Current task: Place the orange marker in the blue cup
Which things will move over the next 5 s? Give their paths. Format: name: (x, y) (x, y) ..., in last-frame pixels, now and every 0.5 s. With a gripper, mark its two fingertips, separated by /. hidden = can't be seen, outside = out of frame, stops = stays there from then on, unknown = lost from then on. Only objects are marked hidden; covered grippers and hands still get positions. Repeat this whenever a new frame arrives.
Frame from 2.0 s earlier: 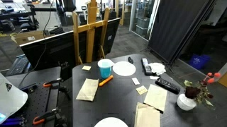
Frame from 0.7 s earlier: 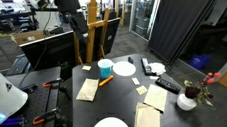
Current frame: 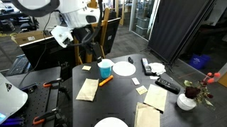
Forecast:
gripper: (100, 61)/(91, 54) (106, 68)/(96, 61) (107, 74)/(97, 67) (106, 77)/(96, 70) (107, 79)/(97, 73) (104, 80)/(95, 75) (103, 81)/(94, 75) (106, 82)/(96, 76) (108, 82)/(99, 77) (110, 83)/(101, 78) (108, 84)/(104, 81)

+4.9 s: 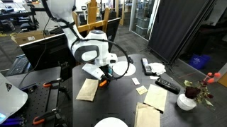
orange marker: (106, 81) (111, 83) (117, 84) (116, 71) (113, 57) (110, 48) (107, 41) (103, 39) (101, 39) (100, 40) (101, 41)
gripper: (109, 84)/(103, 81) (108, 84)/(107, 83) (117, 87)/(115, 85) (117, 74)/(115, 73) (113, 59)/(111, 58) (112, 50)/(109, 49) (109, 41)/(106, 41) (105, 40)/(102, 40) (103, 41)/(100, 41) stops

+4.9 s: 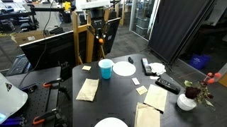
orange marker: (101, 41) (102, 43) (104, 45) (106, 46) (107, 49) (108, 51) (106, 56) (106, 59) (106, 60) stops
gripper: (104, 42)/(101, 42) (104, 43)/(101, 44) (106, 45)/(103, 46) (108, 47)/(106, 47) (110, 48)/(108, 48) (110, 50)/(108, 51) (108, 56)/(106, 57) (108, 59)/(105, 60) (108, 61)/(105, 62) stops

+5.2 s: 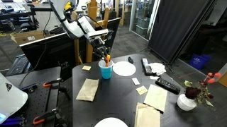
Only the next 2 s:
orange marker: (107, 61) (106, 65) stops
gripper: (109, 61)/(107, 62) (112, 61)/(105, 64) (114, 57)/(103, 61) (115, 50)/(103, 55) (116, 37)/(102, 41)

